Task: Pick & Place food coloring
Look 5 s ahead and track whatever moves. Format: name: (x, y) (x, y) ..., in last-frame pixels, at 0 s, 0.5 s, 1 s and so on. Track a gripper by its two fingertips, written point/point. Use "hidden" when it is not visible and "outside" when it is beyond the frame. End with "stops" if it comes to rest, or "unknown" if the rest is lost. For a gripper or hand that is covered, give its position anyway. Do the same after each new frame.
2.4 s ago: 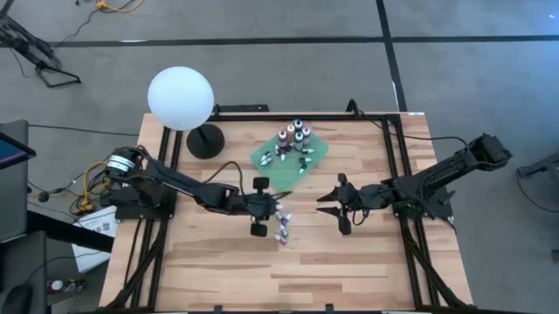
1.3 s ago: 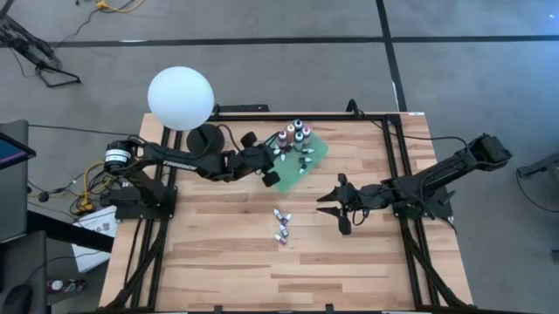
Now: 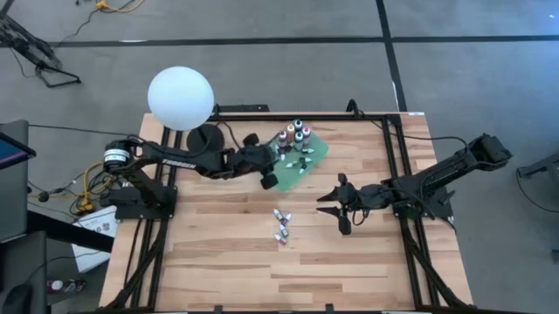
robot's left gripper: (277, 153)/(279, 159) (281, 199)/(281, 205) (279, 212)/(279, 219) stops
robot's right gripper: (317, 208)/(317, 201) (316, 213)/(315, 206) (303, 212)/(303, 205) (304, 218)/(304, 211) (304, 218)/(304, 210) (304, 217)/(303, 210) (303, 217)/(302, 209) (303, 217)/(302, 210) (303, 217)/(302, 210) (303, 217)/(302, 210) (298, 211)/(297, 204)

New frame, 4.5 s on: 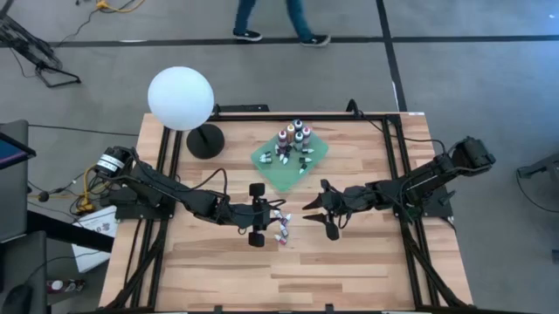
robot's left gripper: (280, 210)/(280, 216) (280, 210)/(280, 216) (280, 210)/(280, 216) (279, 210)/(279, 216) (278, 207)/(279, 214) (270, 224)/(268, 230) (262, 232)/(261, 238) (255, 235)/(253, 240) (249, 224)/(248, 230) stops
robot's right gripper: (303, 217)/(302, 210) (298, 211)/(297, 204) (299, 233)/(299, 227) (291, 228)/(290, 221) (294, 224)/(293, 217) (294, 222)/(293, 215) (295, 222)/(293, 215) (290, 223)/(289, 216) (286, 225)/(285, 218) (288, 226)/(286, 219) (291, 226)/(290, 220)

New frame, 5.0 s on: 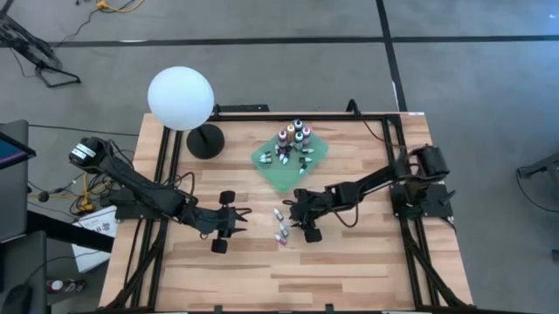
small purple food coloring bottle: (294, 222) (304, 225) (305, 230) (304, 228) (304, 226) hidden hidden hidden (307, 231) stops
robot's right gripper: (291, 226)/(290, 220) (304, 228)/(304, 221) (304, 232)/(304, 224) (304, 232)/(305, 225) (301, 229)/(304, 223) (301, 229)/(304, 223) (301, 228)/(304, 221) (303, 234)/(303, 225) (305, 235)/(303, 226) stops

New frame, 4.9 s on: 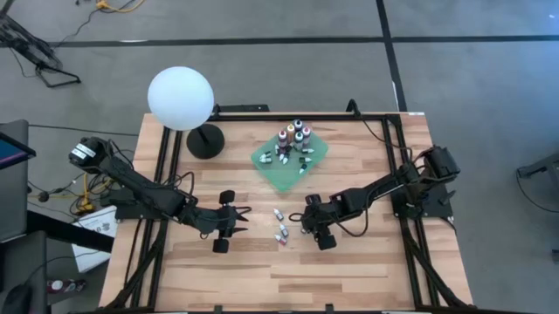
small purple food coloring bottle: (307, 230) (307, 230) (307, 230) (307, 229) (308, 229) hidden hidden hidden hidden (277, 162) (277, 165)
robot's right gripper: (308, 233)/(305, 224) (307, 232)/(305, 223) (307, 232)/(305, 223) (307, 232)/(304, 224) (306, 233)/(303, 225) (306, 232)/(304, 226) (304, 231)/(303, 226) (292, 208)/(291, 203) (281, 164)/(282, 159) (280, 160)/(282, 156) (280, 160)/(283, 155)

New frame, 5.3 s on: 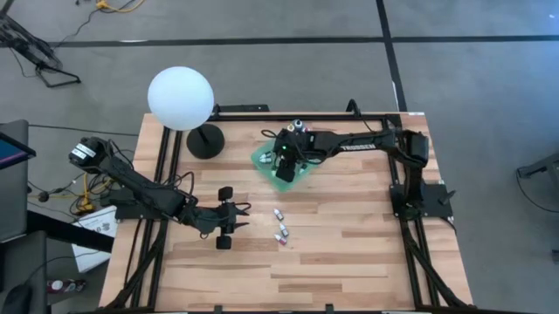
robot's left gripper: (249, 216)/(249, 222) (263, 222)/(262, 228) (278, 237)/(276, 242) stops
robot's right gripper: (280, 163)/(284, 155) (291, 182)/(292, 172) (312, 205)/(313, 195) (330, 219)/(331, 211) (327, 232)/(327, 224) stops

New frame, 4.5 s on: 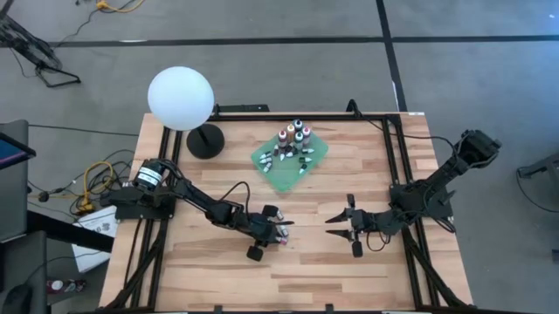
small red food coloring bottle: (281, 239) (282, 238) (282, 227) (277, 181) (272, 160) (275, 162) stops
robot's left gripper: (281, 237)/(280, 241) (281, 238)/(280, 241) (283, 231)/(282, 235) (279, 178)/(280, 181) (271, 158)/(273, 161) (269, 151)/(272, 156) (277, 170)/(278, 178) (275, 214)/(272, 222) (268, 218)/(266, 226) stops
robot's right gripper: (326, 231)/(325, 223) (326, 231)/(325, 223) (326, 231)/(325, 223) (326, 231)/(325, 223) (326, 231)/(325, 223) (326, 231)/(325, 223) (323, 223)/(323, 215) (316, 226)/(316, 219) (285, 239)/(286, 230) (279, 235)/(284, 224) (282, 235)/(286, 225)

